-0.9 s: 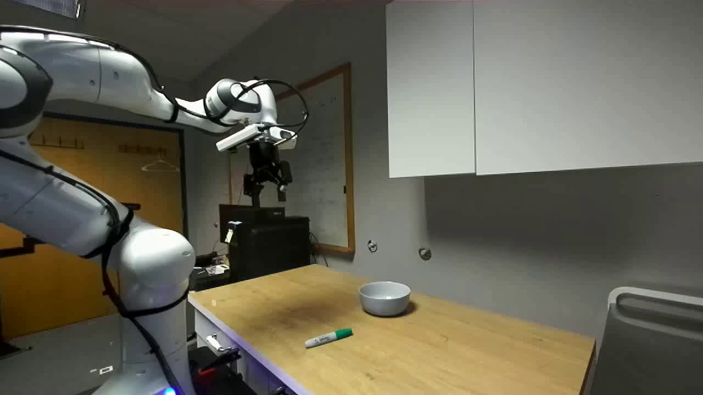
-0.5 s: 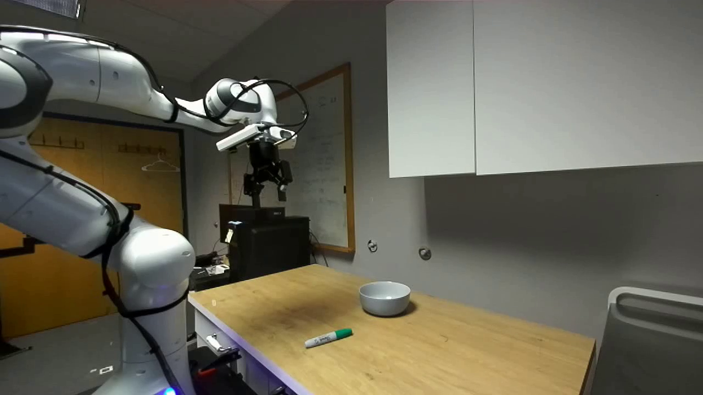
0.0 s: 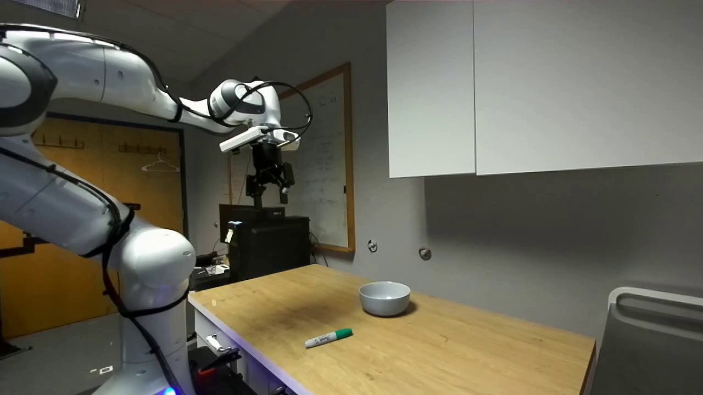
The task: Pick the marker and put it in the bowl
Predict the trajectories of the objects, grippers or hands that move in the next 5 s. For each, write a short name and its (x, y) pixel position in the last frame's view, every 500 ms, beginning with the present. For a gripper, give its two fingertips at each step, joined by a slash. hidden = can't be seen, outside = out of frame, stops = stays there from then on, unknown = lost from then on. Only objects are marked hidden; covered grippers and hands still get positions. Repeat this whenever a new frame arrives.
green-capped marker: (328, 338) (328, 338) (328, 338) (328, 338) (328, 338) (328, 338) (328, 338) (332, 324) (342, 293) (352, 262) (363, 251)
gripper: (284, 203)/(260, 209) (306, 233)/(284, 231) (318, 263)/(304, 252) (331, 291)/(322, 277) (330, 314)/(324, 299) (324, 332)/(319, 315) (323, 347)/(317, 331) (324, 341)/(322, 335) (330, 318)/(329, 315) (348, 267)/(346, 266) (360, 249)/(358, 248)

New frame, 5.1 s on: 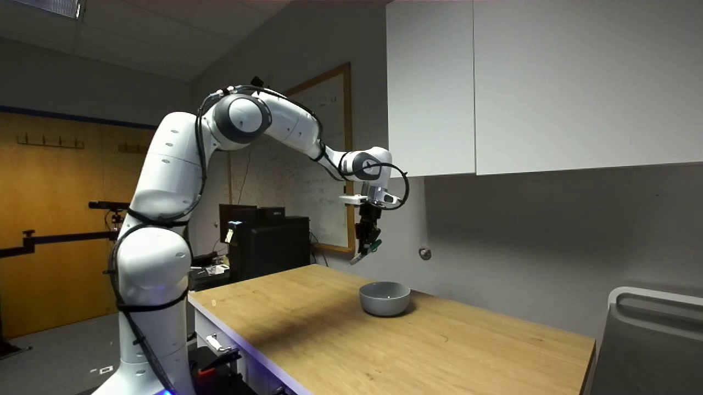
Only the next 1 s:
green-capped marker: (366, 252) (380, 272) hidden
gripper: (363, 253)/(361, 252) (378, 274)/(376, 273) (390, 279)/(384, 276)

